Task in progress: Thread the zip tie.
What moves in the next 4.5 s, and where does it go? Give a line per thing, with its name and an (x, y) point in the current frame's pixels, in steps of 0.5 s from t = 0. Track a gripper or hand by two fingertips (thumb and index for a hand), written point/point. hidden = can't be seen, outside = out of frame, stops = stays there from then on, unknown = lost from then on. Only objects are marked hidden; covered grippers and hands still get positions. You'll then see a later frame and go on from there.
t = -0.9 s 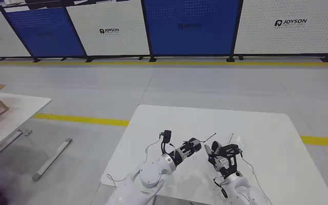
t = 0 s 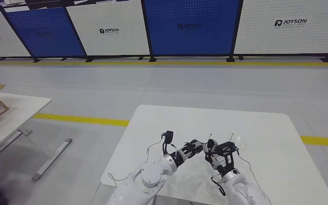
black zip tie: (202, 142) (203, 143) (201, 144) (200, 144) (202, 144) (202, 143) (200, 143) (198, 142) (191, 138) (184, 135)
robot's left gripper: (201, 142)/(201, 141) (201, 141)/(201, 141) (200, 143)/(200, 143) (199, 142)/(199, 142) (200, 141)/(200, 140) (201, 139)/(201, 139) (204, 139)/(204, 139) (204, 141)/(204, 141) (193, 134)/(193, 134) (184, 132)/(184, 132)
robot's right gripper: (201, 143)/(209, 141) (200, 145)/(208, 141) (200, 145)/(204, 143) (200, 145)/(201, 145) (201, 146)/(202, 146) (202, 146)/(202, 146) (202, 147)/(202, 147) (201, 148)/(201, 148) (211, 140)/(224, 138) (236, 139)/(254, 139)

